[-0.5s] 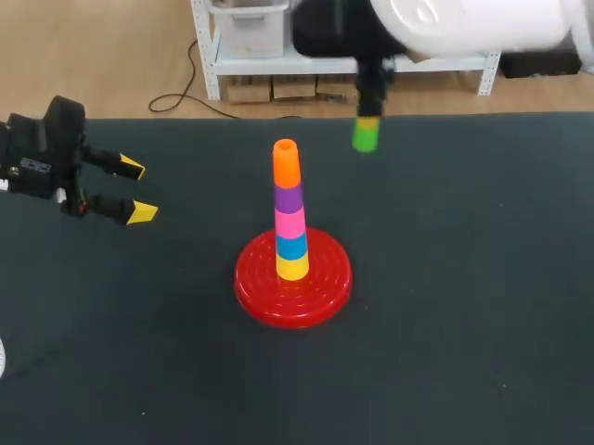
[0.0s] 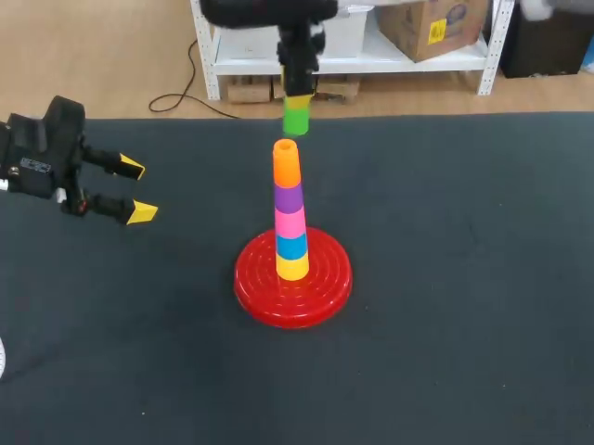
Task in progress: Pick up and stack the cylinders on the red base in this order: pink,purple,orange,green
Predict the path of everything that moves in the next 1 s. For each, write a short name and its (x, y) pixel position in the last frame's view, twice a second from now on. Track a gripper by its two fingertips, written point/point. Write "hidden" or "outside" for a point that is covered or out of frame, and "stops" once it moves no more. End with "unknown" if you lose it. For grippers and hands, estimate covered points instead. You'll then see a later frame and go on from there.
green cylinder: (296, 116) (284, 130) (284, 137)
robot's right gripper: (296, 104)/(292, 89) (284, 119)/(280, 105) (283, 126)/(280, 113)

